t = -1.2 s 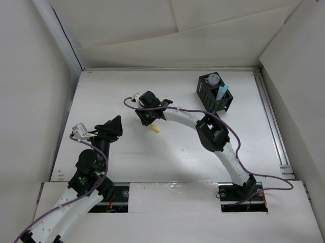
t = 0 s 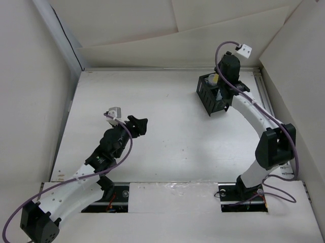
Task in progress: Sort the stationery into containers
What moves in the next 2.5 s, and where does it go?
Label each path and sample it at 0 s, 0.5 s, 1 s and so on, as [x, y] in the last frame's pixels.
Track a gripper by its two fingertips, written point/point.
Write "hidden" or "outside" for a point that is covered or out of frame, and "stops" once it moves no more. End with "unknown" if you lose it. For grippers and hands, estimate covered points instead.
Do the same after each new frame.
yellow highlighter: [216, 78] hidden hidden hidden [219, 93] [219, 93]
robot's right gripper: [221, 61]/[225, 63] [229, 72]/[232, 75] [223, 81]/[226, 83] [216, 76]/[227, 84] [198, 82]/[198, 82] [175, 121]/[192, 119]

